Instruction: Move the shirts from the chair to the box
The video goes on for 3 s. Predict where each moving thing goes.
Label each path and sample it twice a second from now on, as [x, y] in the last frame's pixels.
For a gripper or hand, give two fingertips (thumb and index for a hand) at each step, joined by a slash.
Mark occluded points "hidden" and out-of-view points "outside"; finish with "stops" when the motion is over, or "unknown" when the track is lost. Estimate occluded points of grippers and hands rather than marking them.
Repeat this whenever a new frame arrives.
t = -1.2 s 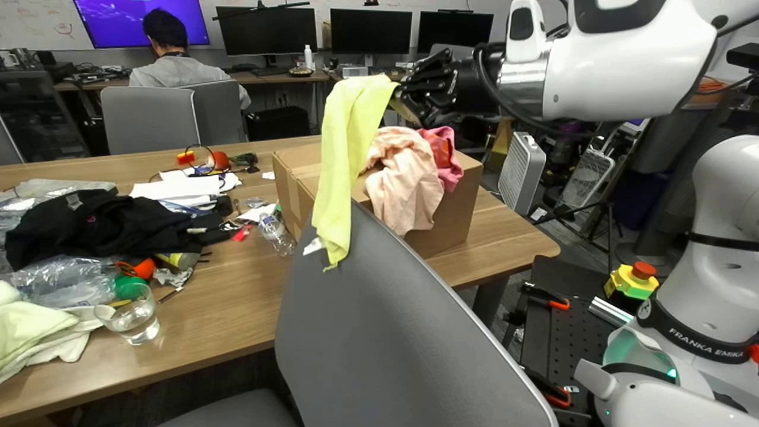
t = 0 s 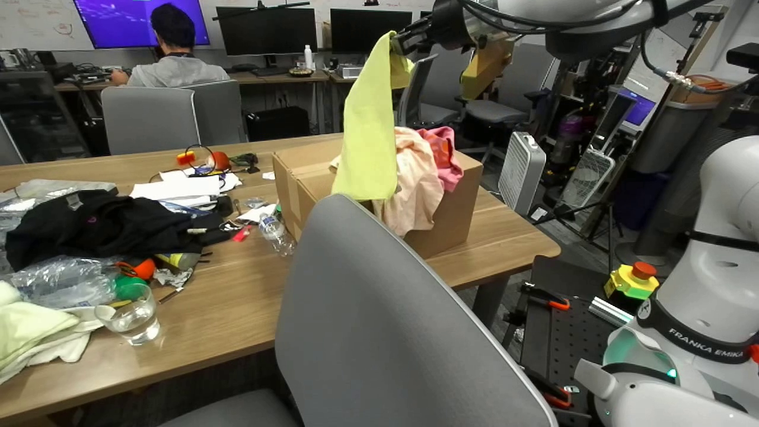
yellow-green cloth: [370, 126] [379, 103] [386, 95] [390, 110] [385, 144] stops
person's left hand: [120, 72]/[111, 71] [80, 39]/[71, 34] [74, 22]/[66, 18] [81, 12]/[75, 9] [109, 17]/[104, 12] outside outside
gripper: [385, 45]/[384, 46] [385, 24]/[384, 25] [398, 15]/[392, 19] [411, 25]/[388, 40] [420, 38]/[393, 60] [428, 78]/[411, 101] [471, 63]/[463, 82]

